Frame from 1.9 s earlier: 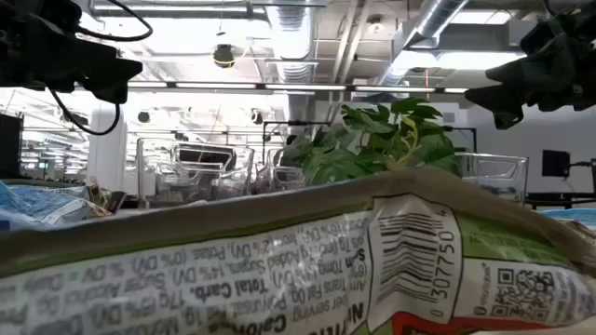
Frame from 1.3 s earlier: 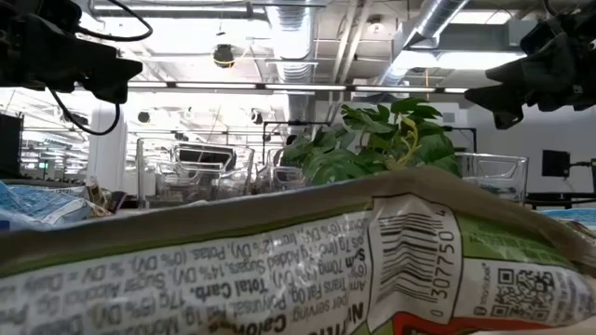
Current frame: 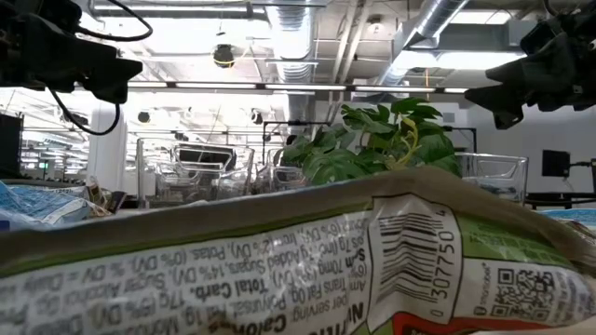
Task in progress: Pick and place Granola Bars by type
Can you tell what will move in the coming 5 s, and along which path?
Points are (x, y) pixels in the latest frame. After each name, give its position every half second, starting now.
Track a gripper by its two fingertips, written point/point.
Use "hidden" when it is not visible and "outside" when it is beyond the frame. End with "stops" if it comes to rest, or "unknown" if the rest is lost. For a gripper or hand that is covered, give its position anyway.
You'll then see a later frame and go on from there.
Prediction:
granola bar with purple-trimmed wrapper: (73, 201) (73, 201) (73, 201) (73, 201) (73, 201) (73, 201) (73, 201) (71, 199) (79, 180) (171, 93) (215, 55)
robot's left gripper: (140, 67)/(115, 55) (139, 71)/(116, 50) (165, 112)/(153, 100) (107, 133)/(86, 126) outside (31, 186)/(21, 188) (46, 204)/(37, 209) (52, 209)/(45, 214) (64, 207)/(62, 207) (212, 83)/(212, 80) (232, 52)/(233, 50)

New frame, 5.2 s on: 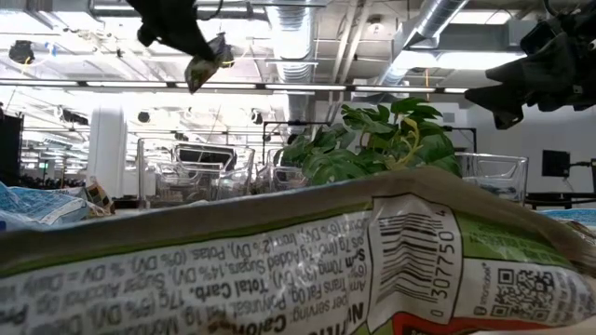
granola bar with purple-trimmed wrapper: (207, 63) (190, 87) (179, 166) (178, 187) (186, 200) stops
robot's left gripper: (212, 60)/(213, 59) (194, 82)/(196, 83) (198, 148)/(199, 149) (197, 170)/(198, 172) (202, 155)/(203, 161) (227, 82)/(231, 81) (201, 18)/outside outside (8, 99)/outside outside outside

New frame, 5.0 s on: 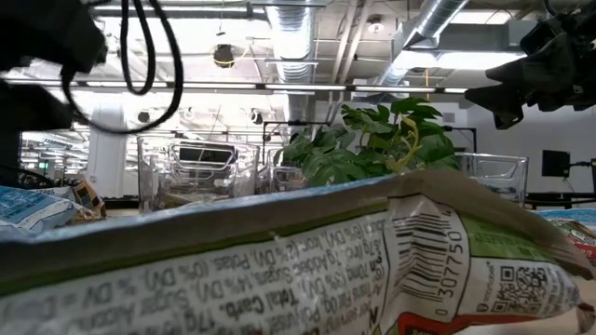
granola bar with orange-trimmed wrapper: (48, 212) (48, 212) (48, 212) (64, 186) (138, 122) (245, 42) (298, 42) (301, 74) (295, 100) (291, 144) (290, 175)
granola bar with orange-trimmed wrapper: (60, 200) (62, 200) (62, 200) (83, 200) (101, 202) (107, 204) stops
granola bar with blue wrapper: (24, 210) (24, 210) (24, 210) (33, 211) stops
robot's left gripper: outside outside outside outside (170, 93)/(163, 87) (280, 16)/(280, 11) (303, 43)/(303, 41) (306, 70)/(307, 71) (294, 95)/(296, 95) (307, 141)/(308, 142) (306, 146)/(308, 150)

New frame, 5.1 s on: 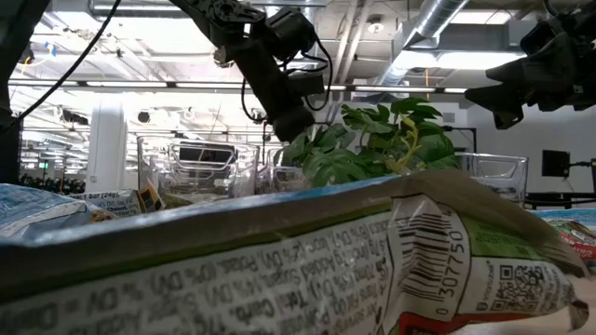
granola bar with orange-trimmed wrapper: (108, 205) (108, 205) (108, 205) (108, 205) (108, 205) (108, 205) (108, 205) (108, 205) (108, 205) (108, 205) (99, 196)
robot's left gripper: (305, 146)/(308, 151) (317, 135)/(322, 138) (300, 87)/(302, 82) (226, 50)/(206, 28) (126, 45)/(88, 12) (20, 85)/outside outside outside (22, 218)/outside (23, 249)/outside (9, 249)/outside

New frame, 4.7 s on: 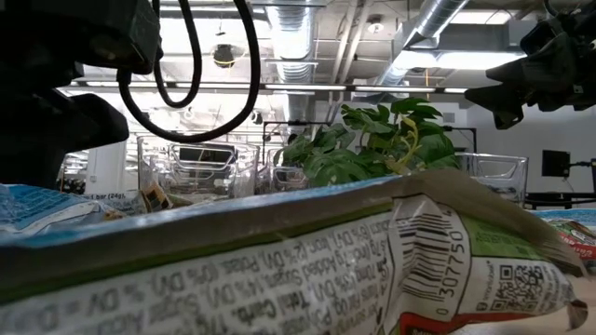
granola bar with orange-trimmed wrapper: (108, 205) (93, 190) (107, 63) (209, 60) (278, 65) (291, 77) (293, 130) (293, 176) (293, 184) stops
robot's left gripper: (19, 250)/outside (13, 226)/outside (105, 93)/(93, 86) (239, 47)/(238, 44) (278, 81)/(280, 81) (288, 82)/(289, 83) (306, 129)/(306, 131) (309, 142)/(309, 144) (303, 143)/(305, 150) (301, 106)/(301, 106) (227, 49)/(204, 28)

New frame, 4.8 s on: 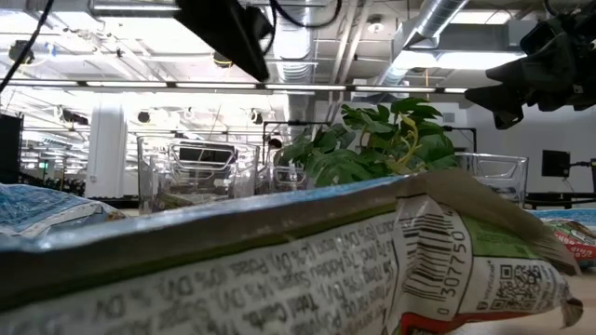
granola bar with purple-trimmed wrapper: hidden hidden hidden hidden hidden hidden (233, 199) (248, 32) (224, 3) (286, 75) (233, 177)
granola bar with blue wrapper: (45, 214) (45, 214) (45, 214) (45, 214) (45, 214) (53, 212) (65, 210) stops
robot's left gripper: (267, 81)/(256, 73) (154, 37)/(110, 1) (186, 124)/(132, 133) (258, 160)/(208, 182) (246, 199)/(198, 216) (250, 225)/(205, 242) (237, 217)/(234, 218) (259, 36)/(250, 35) outside (288, 72)/(287, 72) (224, 130)/(226, 129)

